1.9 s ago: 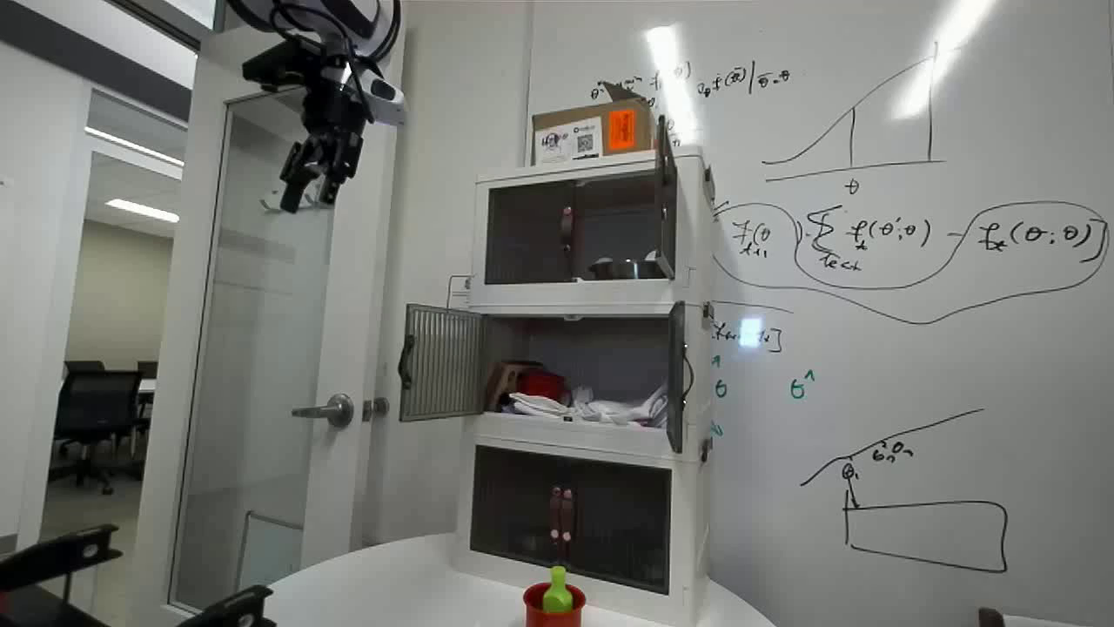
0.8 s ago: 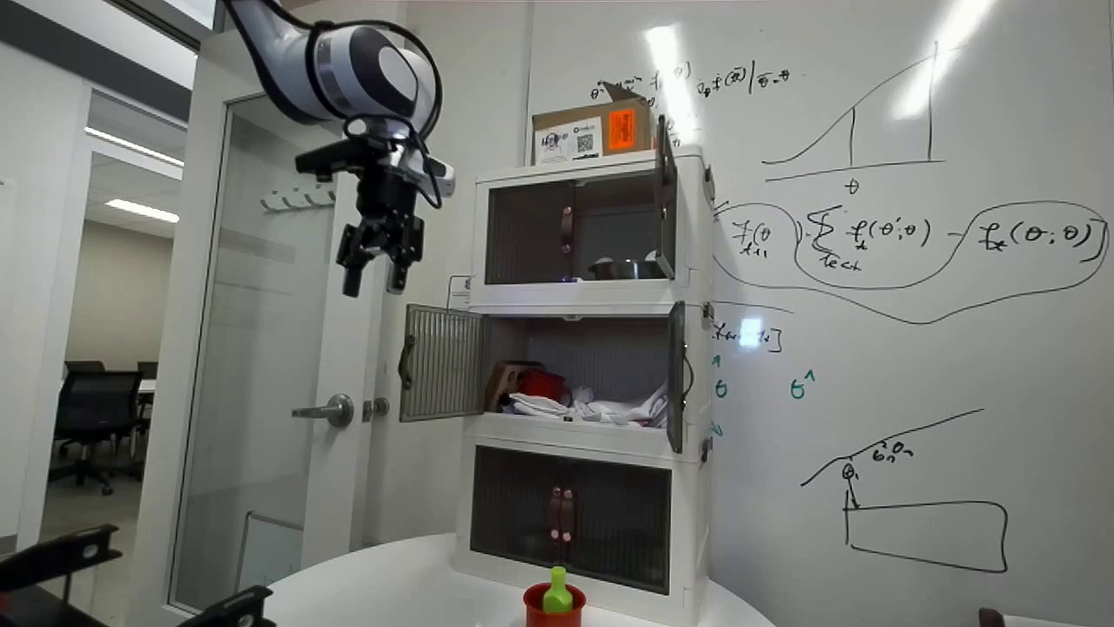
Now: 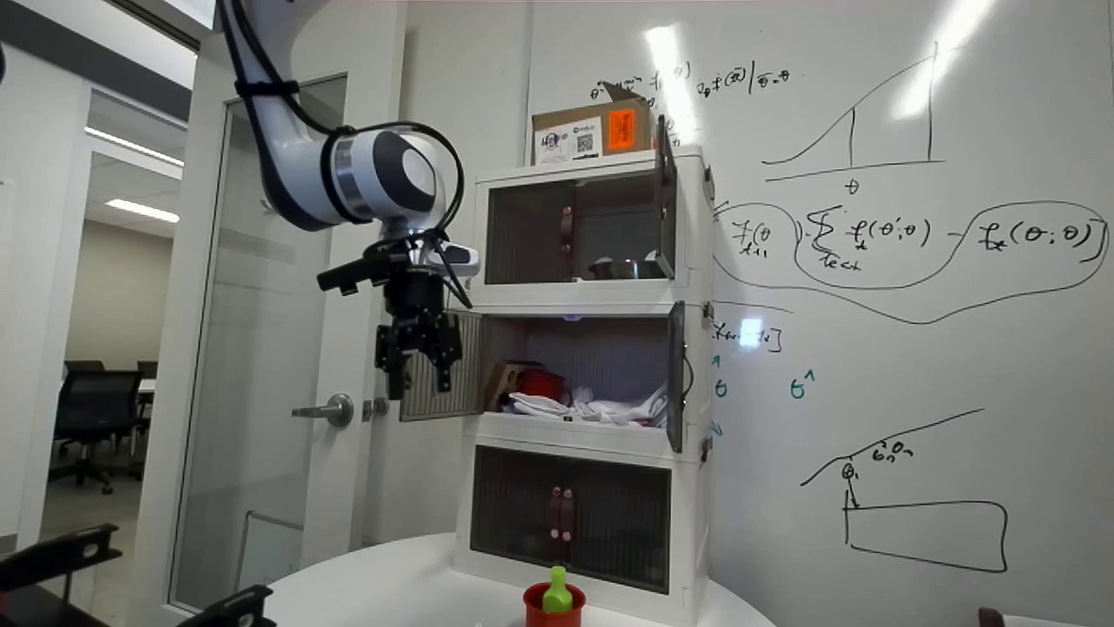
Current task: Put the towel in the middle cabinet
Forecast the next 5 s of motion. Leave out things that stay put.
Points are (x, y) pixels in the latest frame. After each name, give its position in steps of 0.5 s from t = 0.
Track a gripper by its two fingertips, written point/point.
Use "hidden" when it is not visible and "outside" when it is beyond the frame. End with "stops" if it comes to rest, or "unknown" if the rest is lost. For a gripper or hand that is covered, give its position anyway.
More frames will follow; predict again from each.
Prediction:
white towel: hidden hidden hidden hidden hidden hidden hidden hidden hidden (423, 582) (452, 529)
gripper: (443, 397)/(400, 400) (442, 398)/(399, 401) (406, 473)/(361, 467) (423, 591)/(378, 579) outside outside outside outside (471, 623)/(466, 619) (460, 558)/(457, 554) (479, 490)/(475, 486)

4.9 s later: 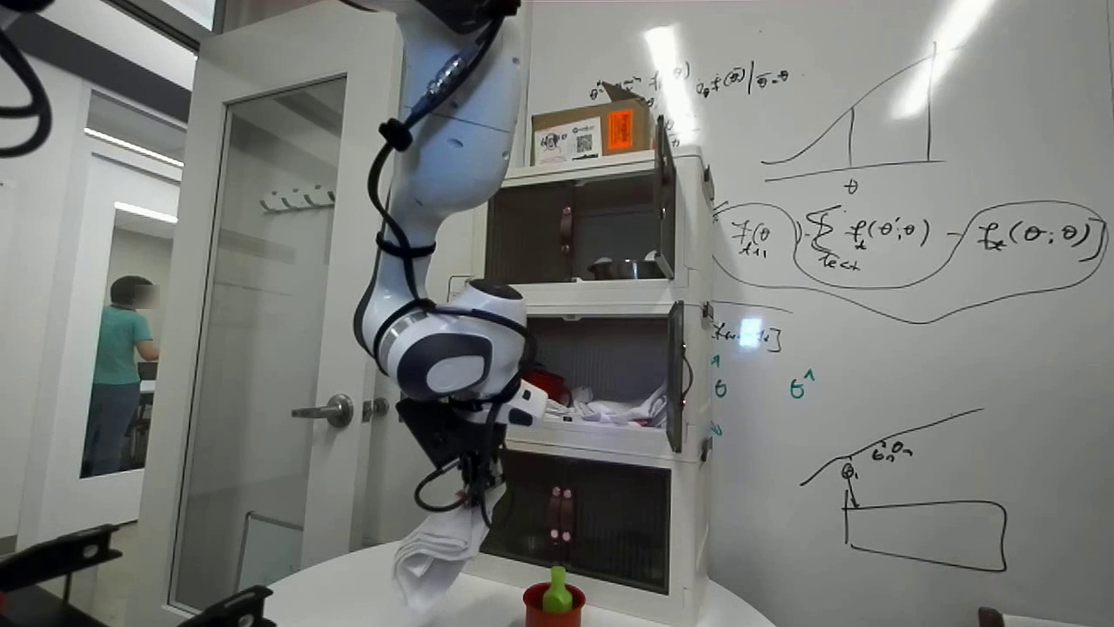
white towel: (444, 545) (501, 426) (543, 364) (562, 365) (580, 365) (597, 366) (605, 366) (612, 367) (620, 369) (626, 374) (632, 379)
gripper: (474, 503)/(470, 498) (516, 400)/(513, 396) (555, 343)/(554, 338) (589, 325)/(587, 320) (606, 331)/(605, 325) (607, 345)/(606, 339) (608, 346)/(608, 341) (610, 346)/(611, 340) (622, 347)/(623, 342) (623, 369)/(626, 352) (621, 383)/(627, 344)

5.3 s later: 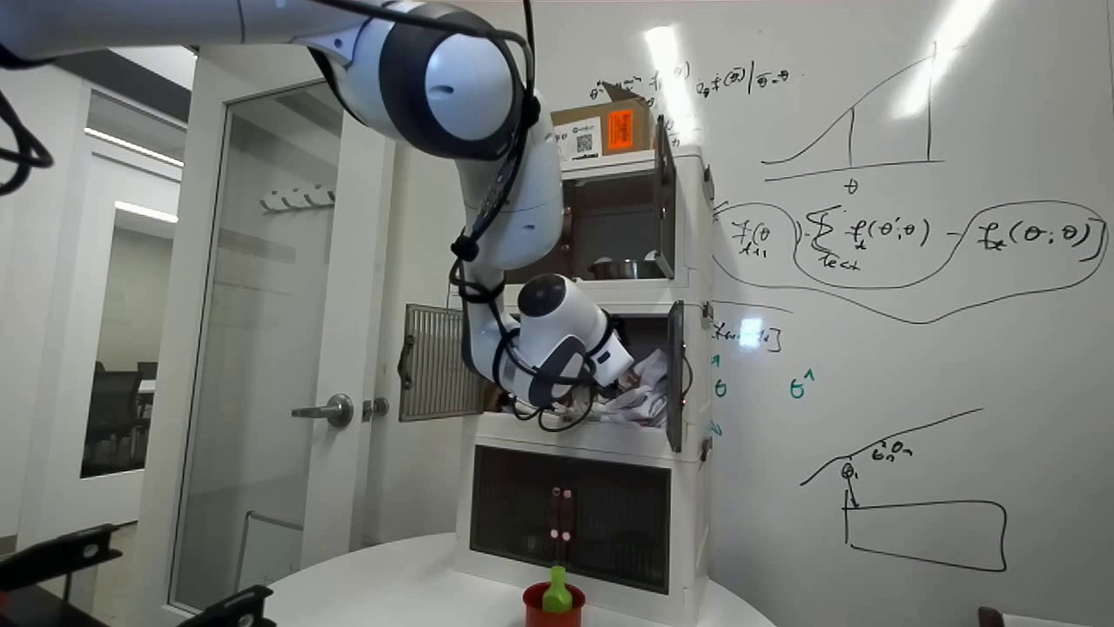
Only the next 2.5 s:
gripper: (617, 386)/(621, 344) (624, 372)/(621, 328) (582, 373)/(575, 334) (594, 366)/(580, 338) (539, 363)/(516, 347) (519, 364)/(481, 359)

